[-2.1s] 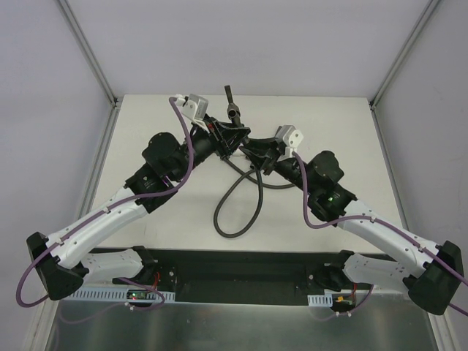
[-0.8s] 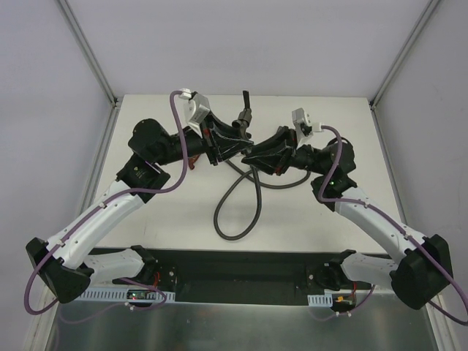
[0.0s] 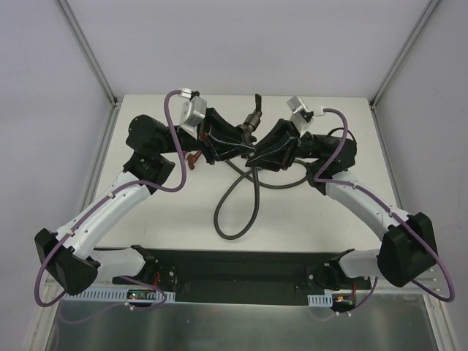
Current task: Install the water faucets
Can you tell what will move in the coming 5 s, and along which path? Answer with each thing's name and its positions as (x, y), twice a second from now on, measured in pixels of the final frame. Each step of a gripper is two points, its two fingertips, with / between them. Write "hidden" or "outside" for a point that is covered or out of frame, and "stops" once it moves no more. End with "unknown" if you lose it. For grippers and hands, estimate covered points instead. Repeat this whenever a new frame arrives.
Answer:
metal spray faucet with lever: (251, 124) (244, 123) (231, 120) (232, 108) (220, 115) (221, 118) (222, 119) (224, 121) (221, 121) (208, 116) (205, 116)
robot's left gripper: (257, 145)/(256, 149) (256, 146)/(256, 154) (250, 139)/(252, 150) (240, 131)/(245, 142) (232, 120)/(239, 127) (234, 123)/(236, 125) (236, 127)/(238, 129) (240, 131)/(241, 135) (235, 131)/(236, 133) (217, 122)/(219, 123) (214, 123)/(216, 123)
robot's right gripper: (245, 159)/(243, 155) (246, 157)/(245, 153) (245, 147)/(244, 143) (243, 138)/(243, 133) (233, 143)/(234, 138) (231, 145)/(232, 141) (233, 146)/(232, 142) (236, 149)/(235, 146) (246, 136)/(240, 122) (238, 141)/(245, 123) (214, 155)/(226, 137)

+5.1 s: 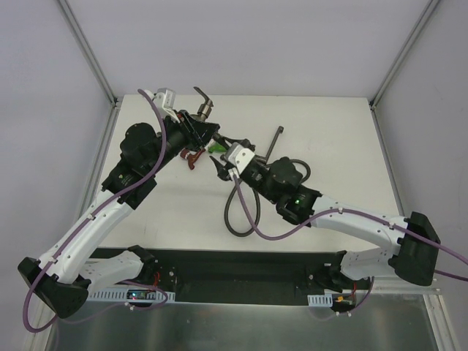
metal spray faucet with lever: (205, 116) (206, 116) (210, 116) (222, 119) (226, 124) (224, 123) (226, 124) (226, 124) (235, 132) (222, 123) (211, 118)
robot's left gripper: (214, 123)/(216, 123) (214, 123)/(216, 123) (220, 124)/(222, 125) (236, 132)/(237, 135) (239, 136)/(240, 139) (237, 134)/(238, 138) (238, 135)/(239, 140) (237, 132)/(238, 137) (240, 138)/(241, 142) (229, 130)/(231, 132) (219, 124)/(221, 125)
robot's right gripper: (211, 155)/(223, 139) (212, 144)/(220, 135) (219, 140)/(222, 137) (229, 150)/(230, 146) (232, 154)/(232, 150) (230, 152)/(229, 148) (231, 152)/(230, 149) (233, 150)/(231, 147) (234, 139)/(231, 129) (242, 131)/(243, 118) (223, 160)/(232, 141)

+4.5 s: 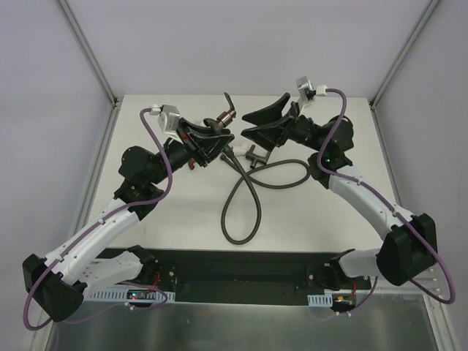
metal spray faucet with lever: (222, 123) (211, 118) (211, 118) (211, 118) (212, 118) (218, 119) (218, 120) (219, 113) (221, 109) (216, 119) (215, 121)
robot's left gripper: (229, 130)/(231, 132) (219, 124)/(221, 125) (219, 124)/(221, 124) (219, 124)/(221, 124) (221, 125)/(223, 126) (232, 131)/(233, 133) (235, 136)/(235, 140) (230, 131)/(237, 155) (214, 117)/(231, 133) (208, 111)/(228, 113) (216, 116)/(218, 115)
robot's right gripper: (242, 131)/(243, 118) (223, 159)/(232, 141) (214, 157)/(223, 144) (217, 148)/(221, 143) (220, 147)/(223, 143) (227, 152)/(228, 149) (232, 154)/(231, 150) (238, 138)/(238, 134) (234, 134)/(235, 131) (228, 145)/(230, 141) (225, 150)/(227, 147)

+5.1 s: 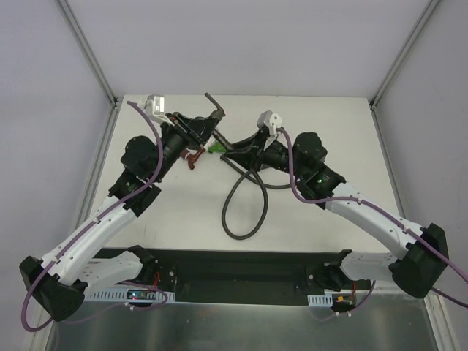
metal spray faucet with lever: (214, 121) (213, 116) (215, 122) (216, 129) (211, 129) (211, 130) (217, 134) (222, 140) (214, 133) stops
robot's left gripper: (214, 119)/(216, 118) (211, 113)/(213, 114) (216, 121)/(218, 124) (212, 125)/(215, 126) (207, 126)/(210, 126) (207, 127)/(210, 128) (218, 131)/(221, 134) (222, 137)/(224, 141) (208, 127)/(211, 128) stops
robot's right gripper: (226, 150)/(228, 147) (230, 142)/(231, 139) (233, 144)/(232, 132) (223, 154)/(233, 133) (217, 160)/(225, 147) (219, 155)/(221, 150) (223, 162)/(224, 157) (225, 165)/(224, 153) (222, 163)/(229, 141) (210, 164)/(217, 148) (214, 156)/(216, 151)

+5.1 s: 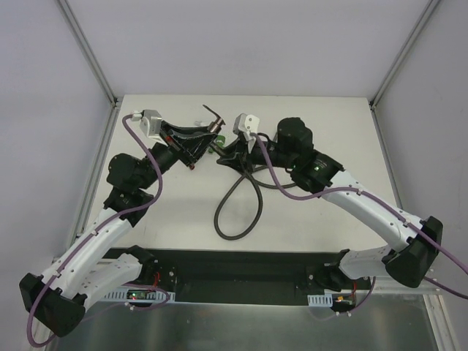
metal spray faucet with lever: (213, 132) (222, 136) (214, 131) (209, 129) (227, 122) (254, 112) (313, 139) (344, 158) stops
dark flexible hose: (254, 189) (255, 192) (254, 189) (252, 188) (255, 187) (259, 185) (268, 191) (274, 195) stops
robot's left gripper: (212, 129)/(214, 132) (223, 133)/(225, 138) (209, 126)/(212, 128) (206, 126)/(209, 128) (196, 126)/(206, 130) (152, 132)/(180, 137) (126, 149)/(157, 148) (122, 155)/(153, 152) (108, 160)/(139, 154) (89, 167)/(118, 154) (82, 155)/(113, 145)
robot's right gripper: (217, 159)/(219, 154) (223, 168)/(223, 160) (220, 168)/(225, 145) (211, 167)/(217, 150) (216, 160)/(218, 156) (254, 140)/(257, 137) (320, 163)/(324, 164) (327, 173)/(331, 175) (323, 167)/(341, 176) (362, 132)/(389, 144) (386, 158)/(415, 175)

